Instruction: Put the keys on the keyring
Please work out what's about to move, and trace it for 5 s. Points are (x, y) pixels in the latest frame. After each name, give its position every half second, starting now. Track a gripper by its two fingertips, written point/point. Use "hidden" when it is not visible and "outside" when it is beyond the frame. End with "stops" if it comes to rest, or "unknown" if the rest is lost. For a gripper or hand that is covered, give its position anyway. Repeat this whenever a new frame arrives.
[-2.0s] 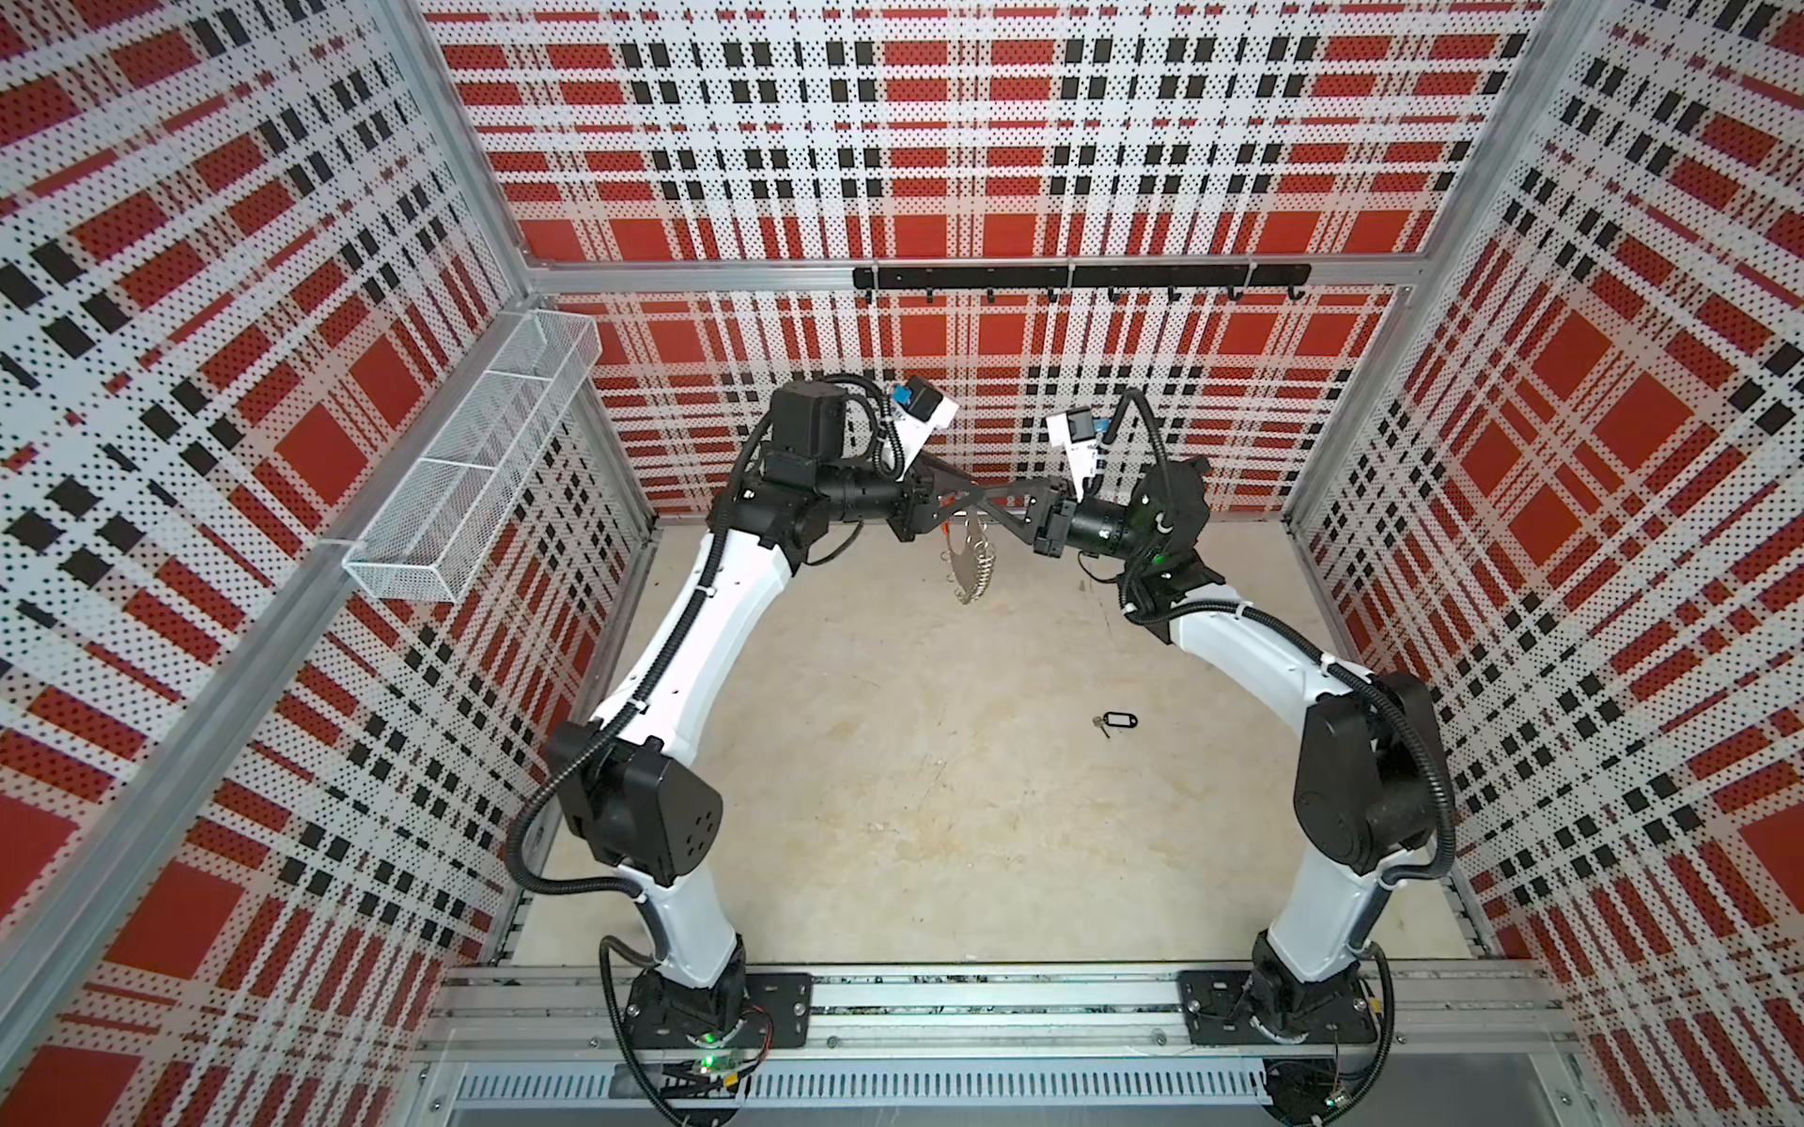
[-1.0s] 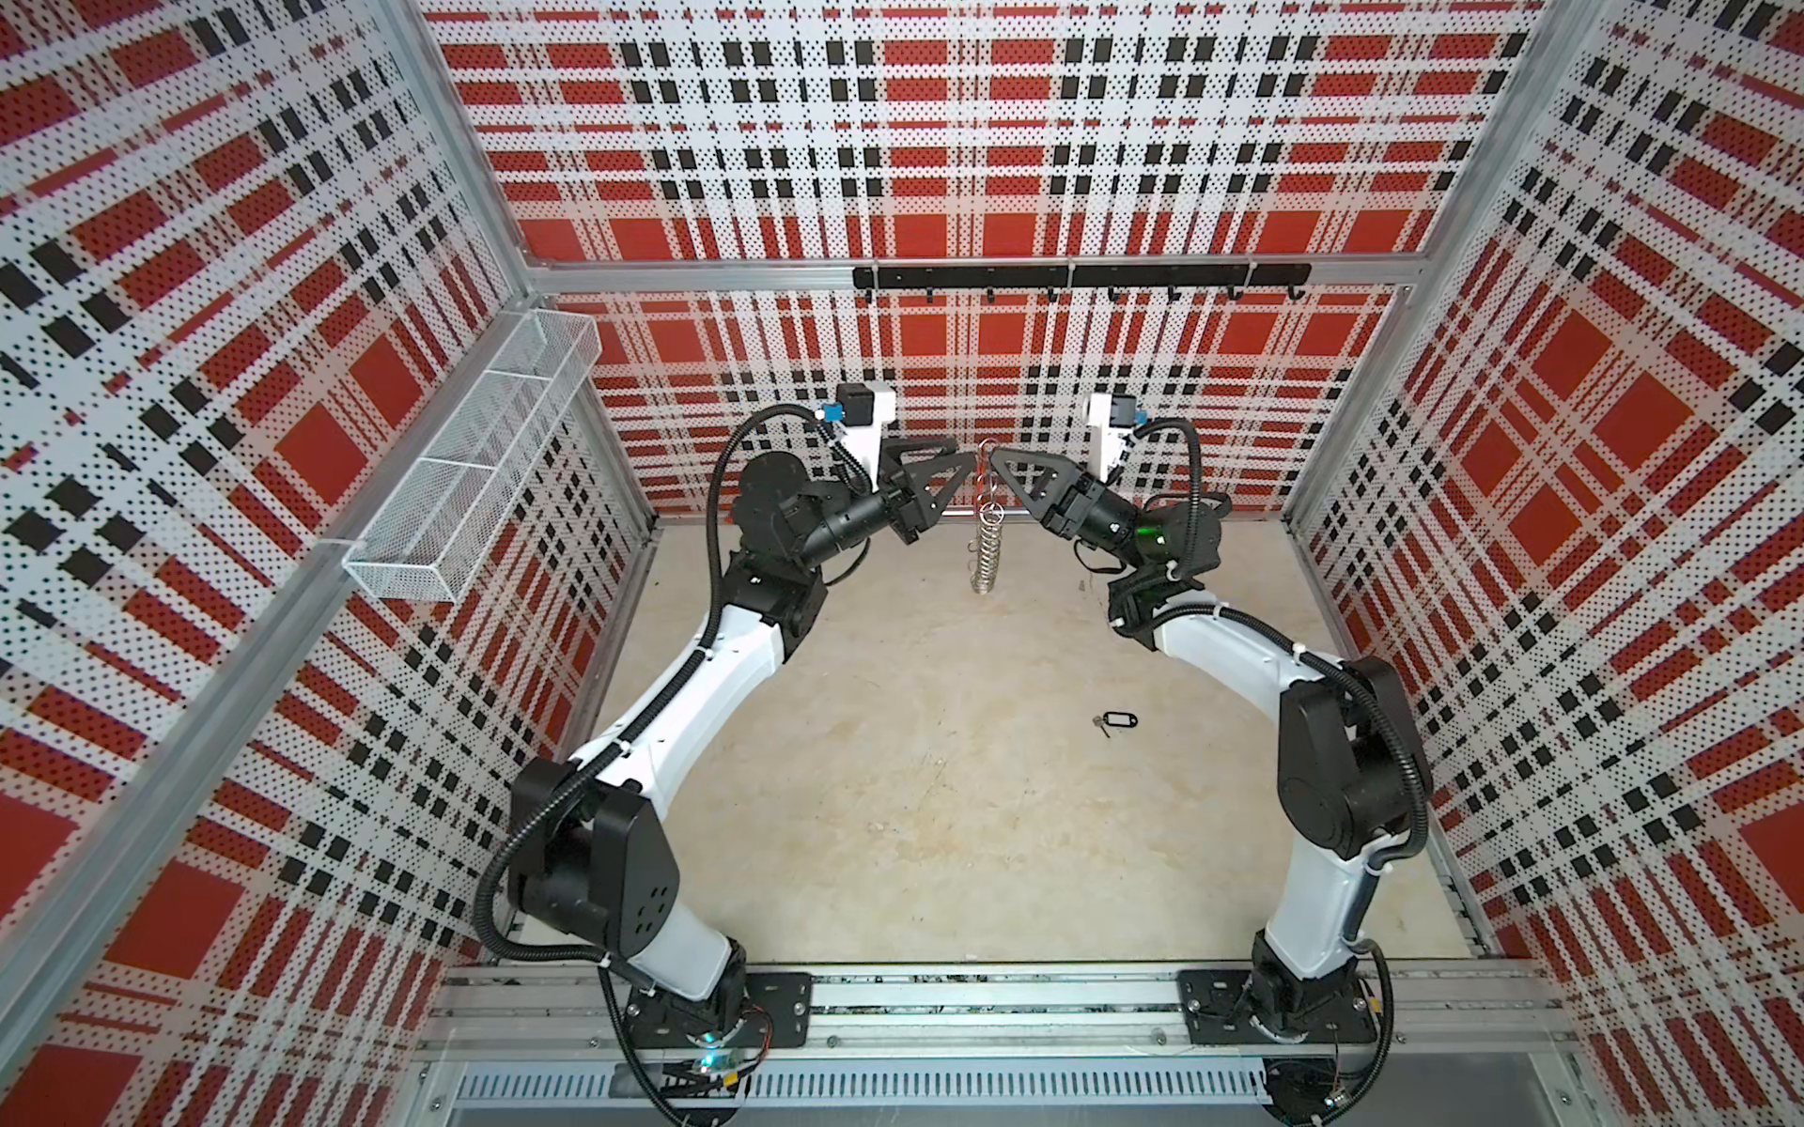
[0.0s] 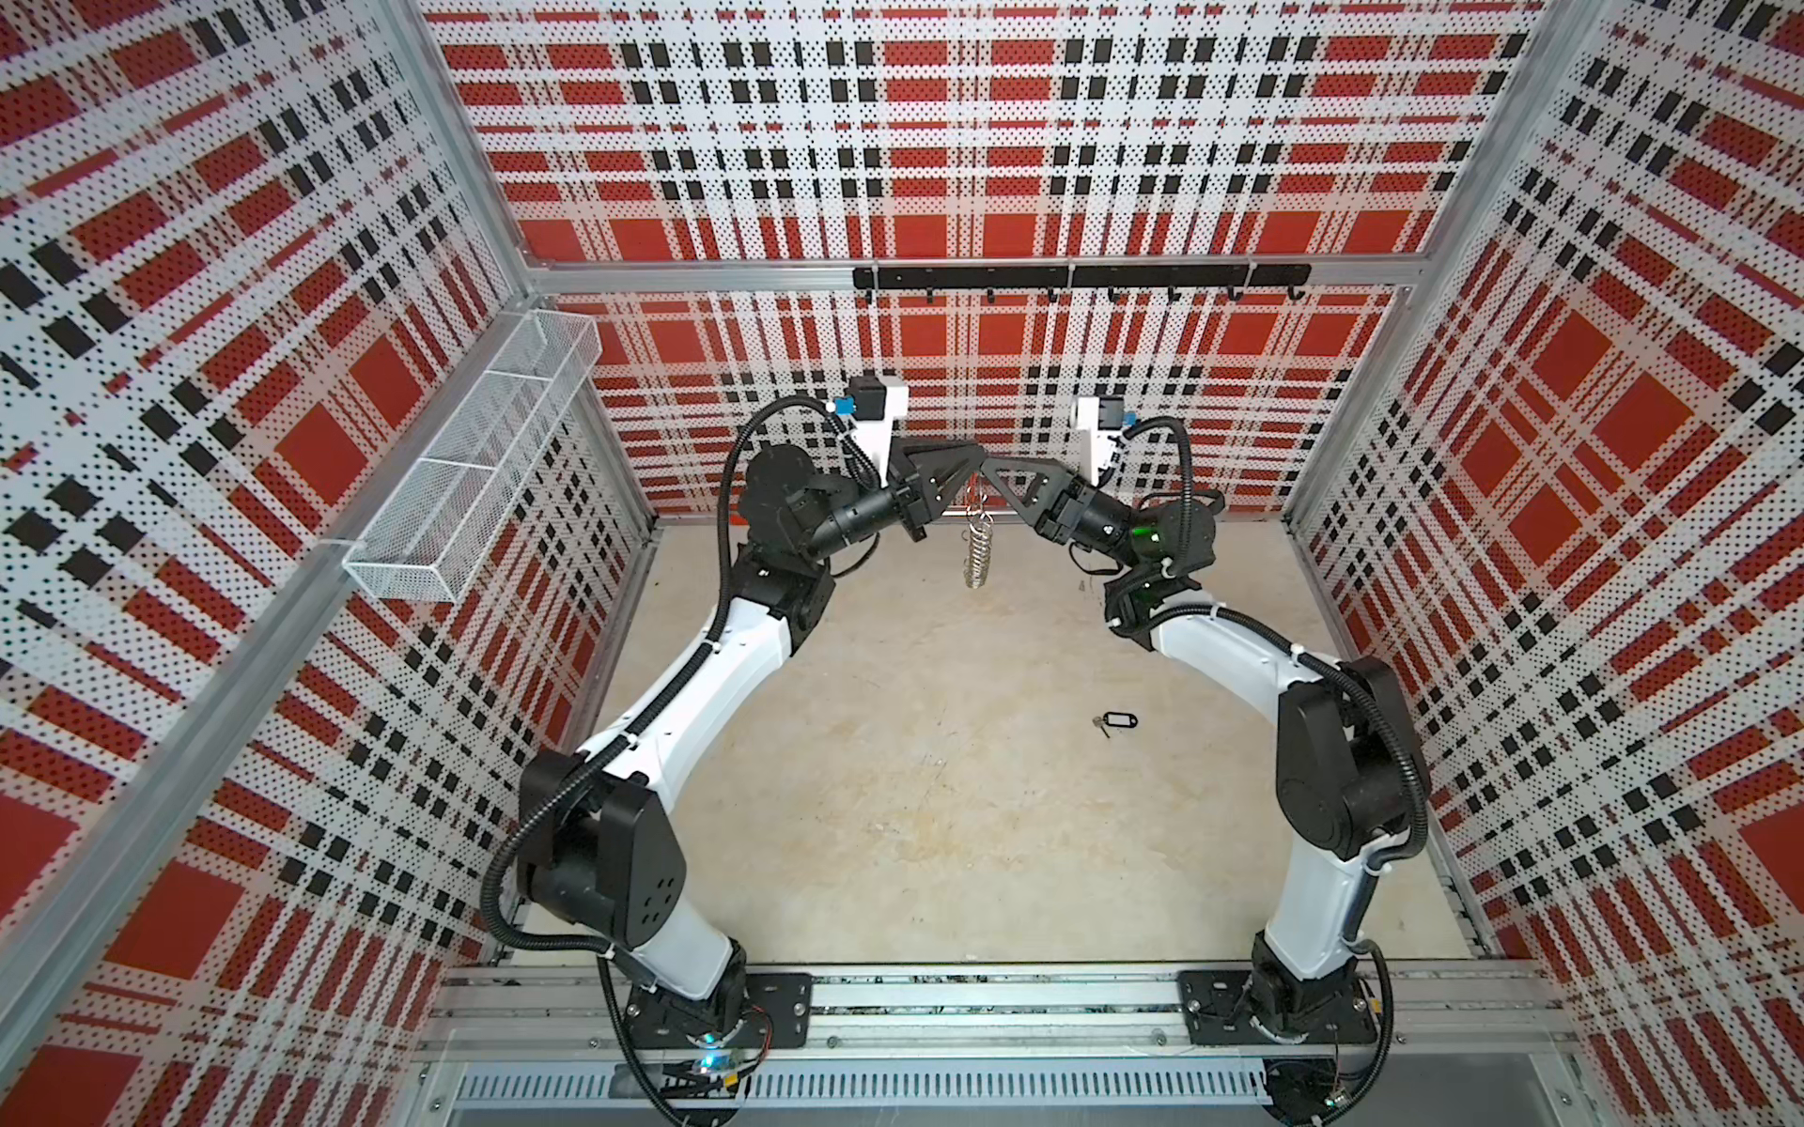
metal keyring holder with red handle: (978, 533) (967, 538) (973, 541) (981, 547) (967, 611) stops
robot's left gripper: (976, 446)/(982, 452) (972, 451)/(982, 461) (972, 459)/(973, 459) (973, 490)/(974, 491) (974, 552)/(975, 553) stops
robot's right gripper: (983, 463)/(983, 462) (980, 463)/(980, 462) (978, 464)/(978, 463) (1009, 472)/(1015, 464) (980, 540)/(985, 532) (980, 558)/(984, 552) stops

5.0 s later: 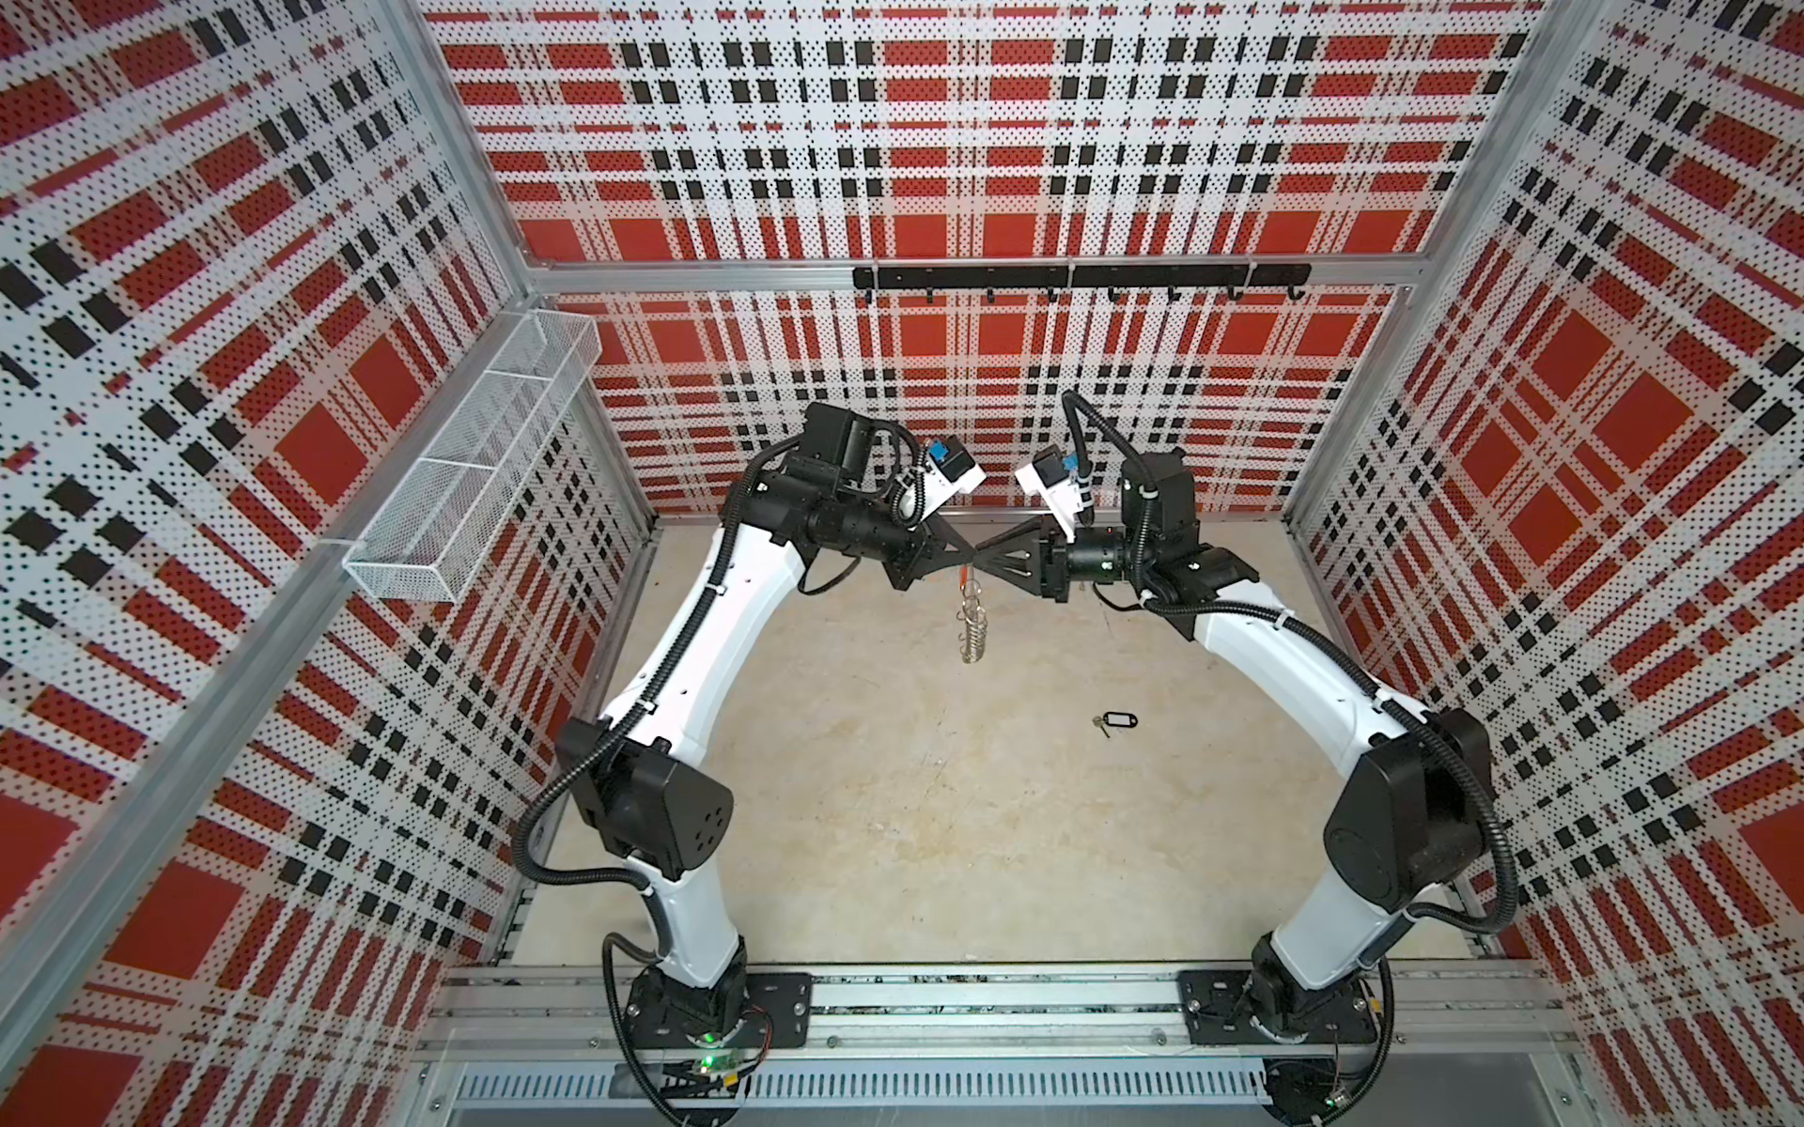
metal keyring holder with red handle: (973, 609) (965, 609) (966, 610) (964, 609) (962, 604) (959, 587) (969, 552) stops
robot's left gripper: (972, 555)/(972, 555) (971, 554)/(971, 555) (971, 554)/(971, 555) (970, 554)/(970, 554) (966, 547)/(967, 547) (908, 503)/(926, 513) (906, 491)/(924, 497) (951, 483)/(962, 491) (968, 484)/(971, 486) (975, 484)/(975, 485) (982, 491)/(982, 491)
robot's right gripper: (976, 559)/(979, 551) (984, 558)/(988, 548) (975, 565)/(979, 555) (966, 564)/(970, 557) (965, 554)/(965, 553) (966, 554)/(966, 553) (980, 492)/(980, 491) (976, 490)/(975, 489) (974, 494)/(973, 494) (986, 499)/(984, 491) (1002, 496)/(1002, 488)

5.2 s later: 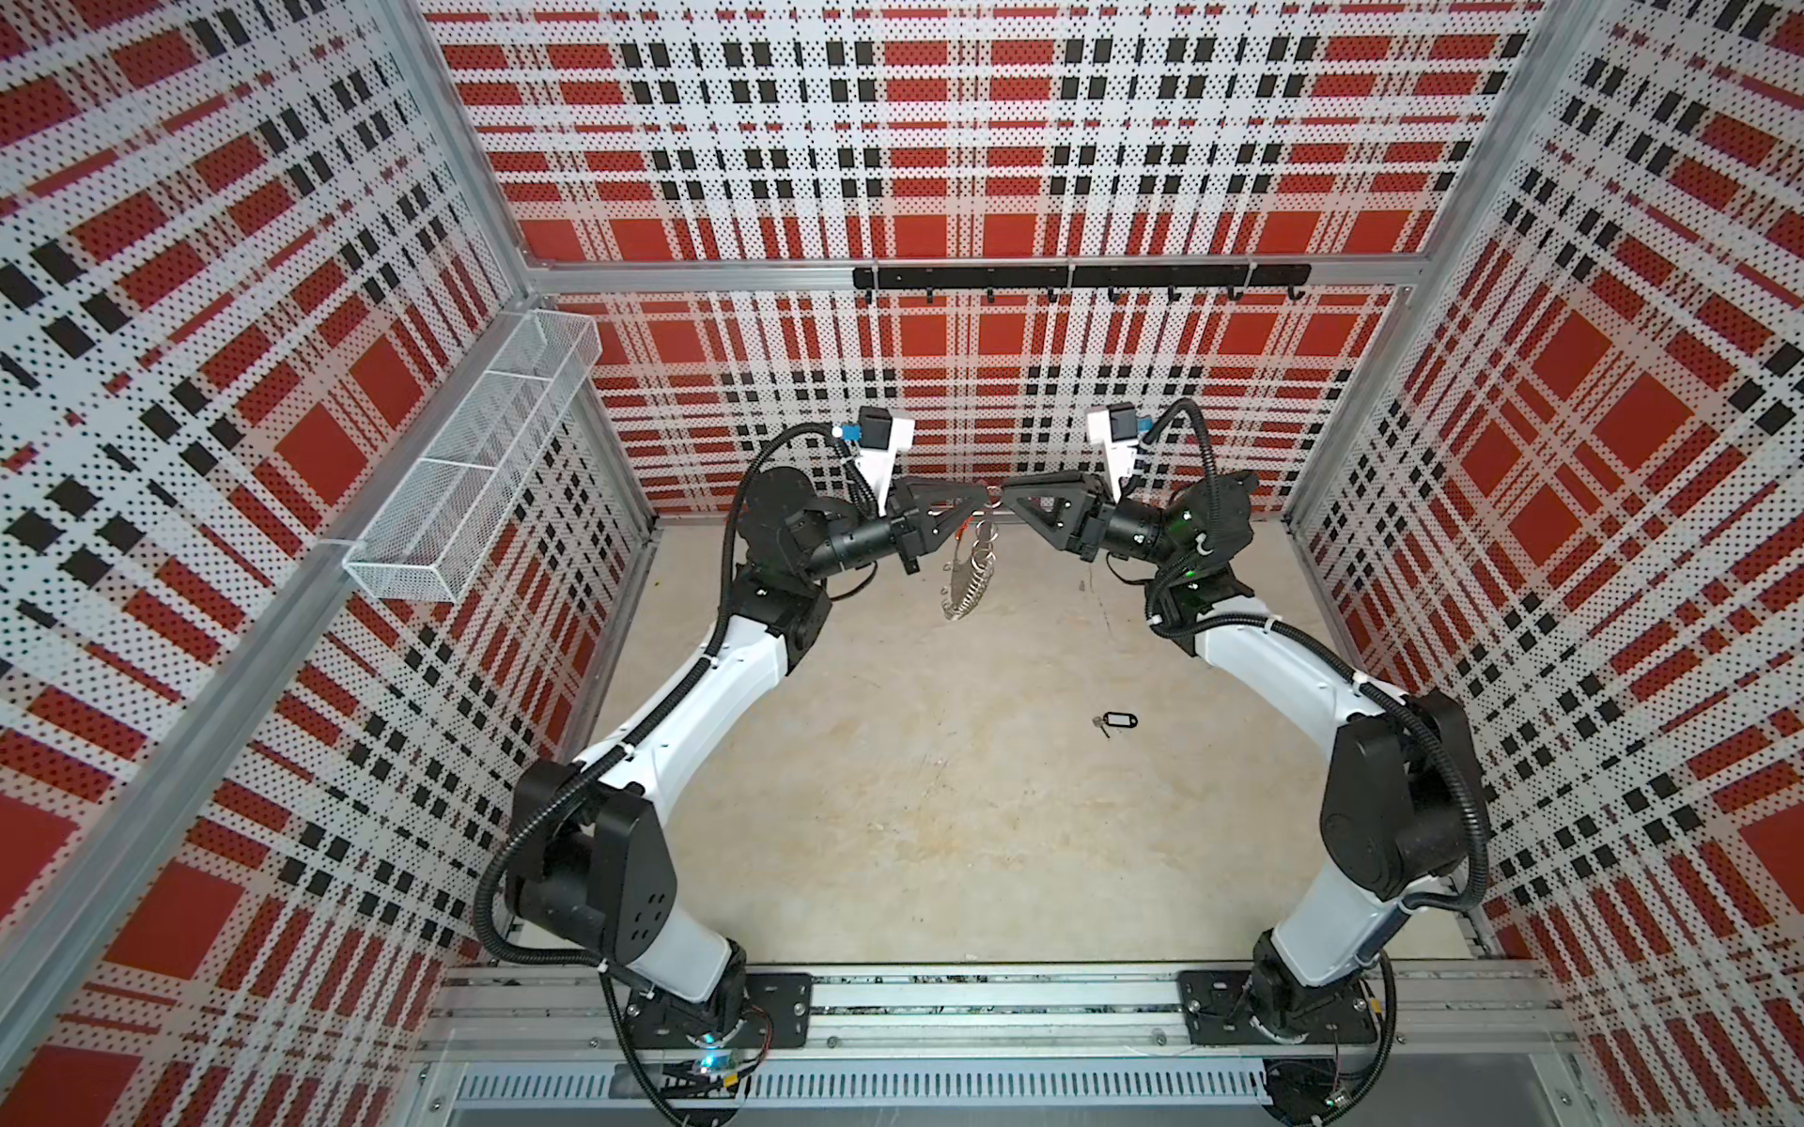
metal keyring holder with red handle: (970, 561) (985, 561) (1001, 561) (993, 561) (989, 562) (983, 561) (987, 558) (982, 573) (975, 637) stops
robot's left gripper: (983, 490)/(983, 491) (983, 489)/(984, 490) (984, 491)/(985, 491) (976, 481)/(983, 489) (962, 490)/(967, 496) (978, 491)/(980, 494) (981, 492)/(981, 493) (977, 505)/(978, 505) (968, 584)/(969, 584) (959, 603)/(960, 603) (972, 610)/(972, 610)
robot's right gripper: (1004, 494)/(1003, 486) (1009, 495)/(1007, 484) (996, 497)/(994, 488) (994, 493)/(993, 492) (988, 488)/(987, 487) (986, 489)/(985, 489) (987, 489)/(985, 485) (1053, 478)/(1063, 472) (1146, 642)/(1181, 649) (1115, 700)/(1143, 715) (1112, 671)/(1145, 680)

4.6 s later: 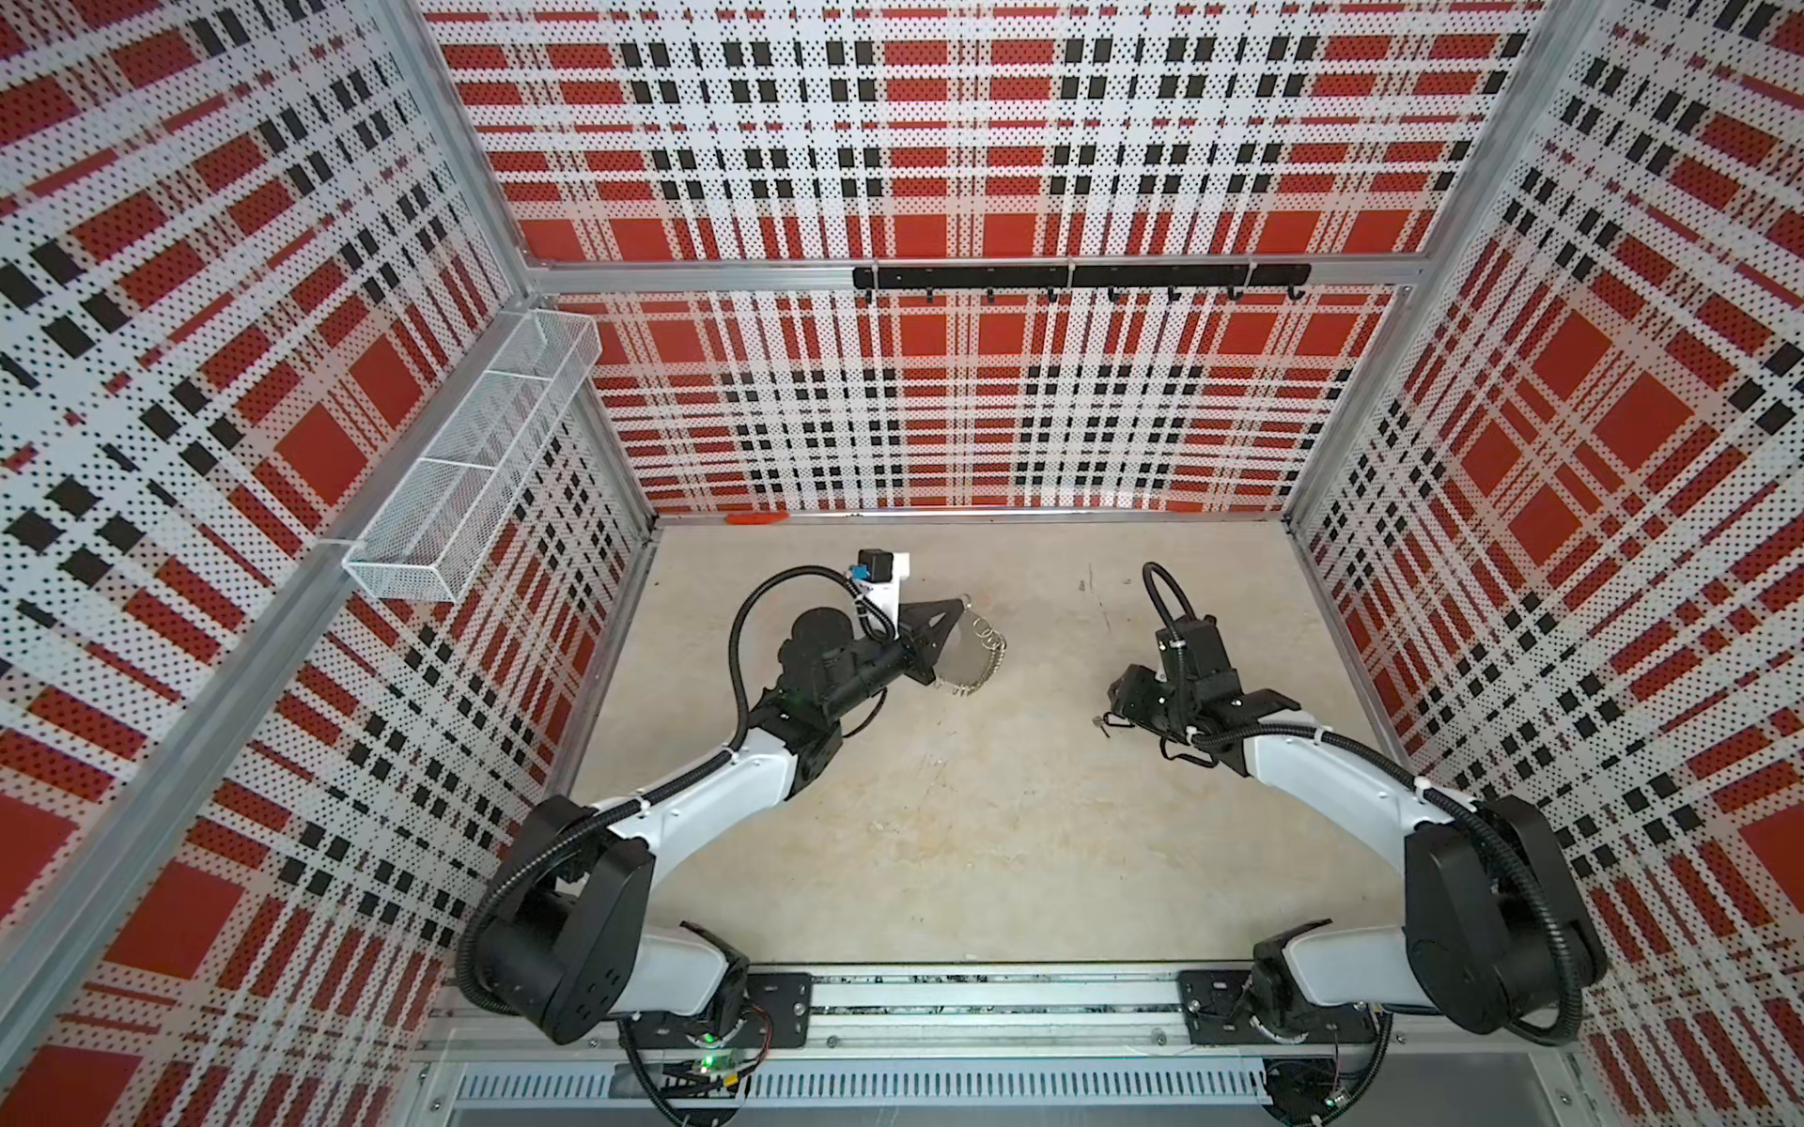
key with black tag: (1116, 721) hidden hidden hidden (1082, 727) (1080, 727) (1080, 727) (1080, 724) (1085, 679) (1050, 641) (1045, 625)
robot's right gripper: (1113, 690)/(1141, 705) (1104, 679)/(1137, 688) (1091, 713)/(1121, 721) (1060, 730)/(1087, 738) (1090, 706)/(1113, 702) (1086, 731)/(1104, 722) (1086, 725)/(1101, 717) (1092, 718)/(1094, 716) (1091, 663)/(1092, 663) (1052, 630)/(1053, 630) (1045, 612)/(1045, 611)

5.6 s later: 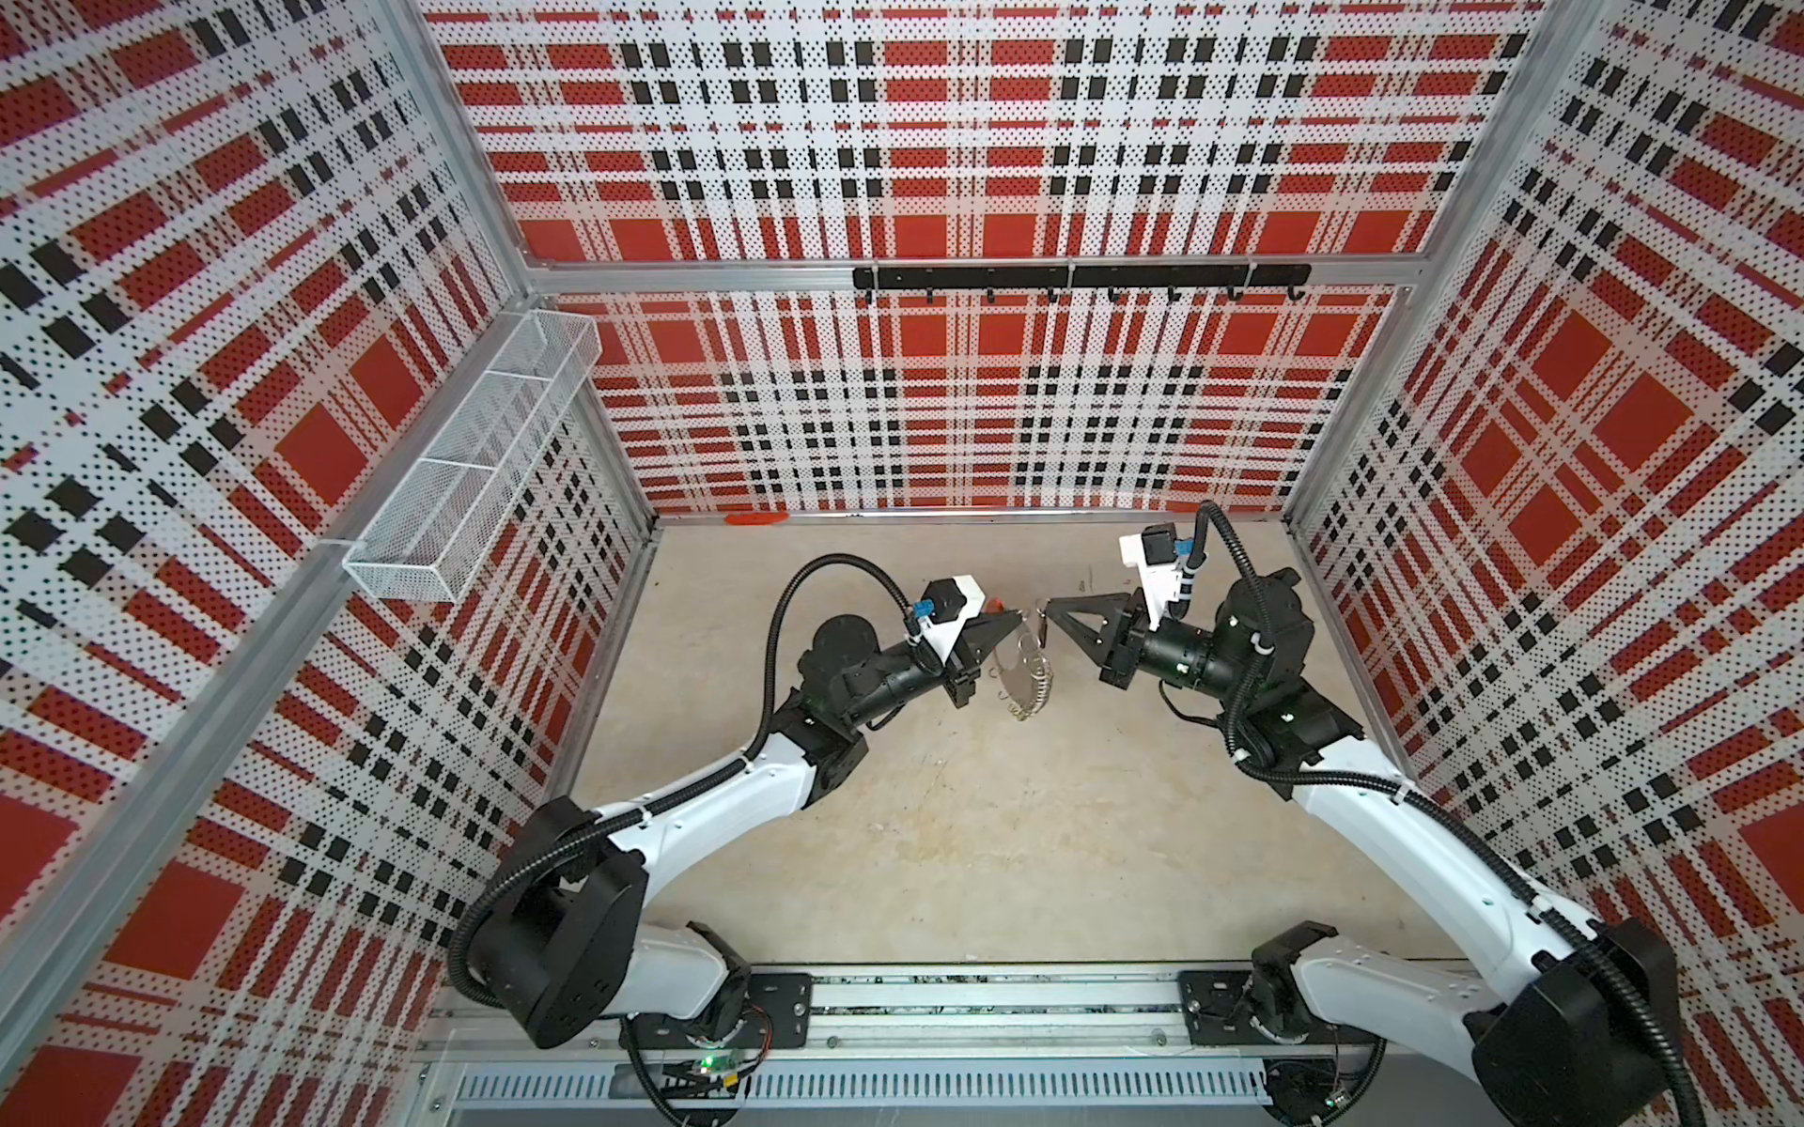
robot's right gripper: (1049, 607)/(1050, 606) (1049, 608)/(1050, 607) (1047, 607)/(1047, 606) (1042, 609)/(1043, 608) (1046, 608)/(1047, 607) (1041, 602)/(1042, 602) (1039, 607)/(1040, 607) (1041, 606)/(1042, 606) (1049, 591)/(1049, 591) (1086, 545)/(1106, 537) (1040, 560)/(1051, 547)

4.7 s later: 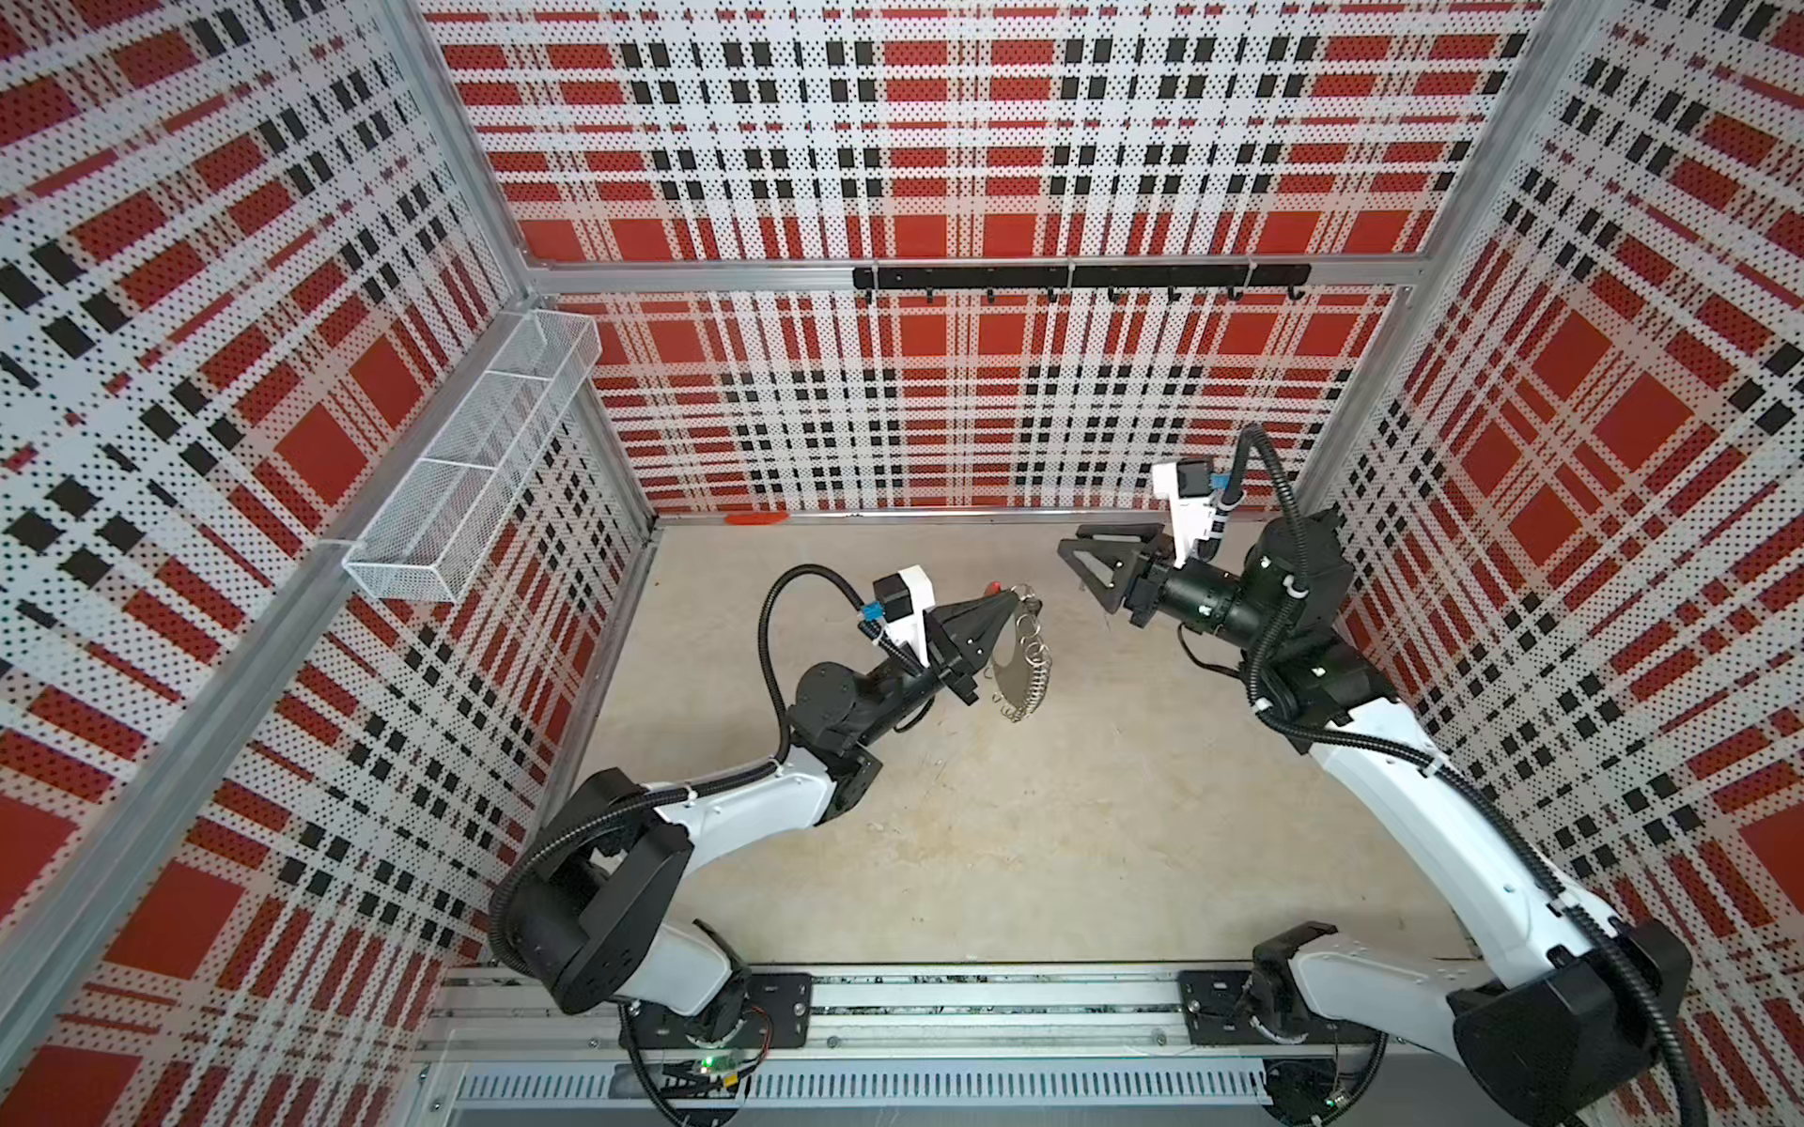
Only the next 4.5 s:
metal keyring holder with red handle: (1018, 654) (1004, 627) stops
robot's left gripper: (1011, 594)/(1012, 595) (997, 576)/(997, 576) (998, 569)/(999, 569) (997, 569)/(998, 569) (995, 565)/(996, 566) (998, 570)/(998, 571) (1000, 572)/(1000, 573) (1001, 568)/(1001, 568) (1001, 566)/(1002, 567) (981, 573)/(991, 587)
robot's right gripper: (1062, 545)/(1080, 533) (1029, 566)/(1035, 554) (1012, 573)/(1014, 564) (1009, 571)/(1011, 566) (1010, 565)/(1010, 565) (1016, 568)/(1021, 557) (1010, 573)/(1012, 566) stops

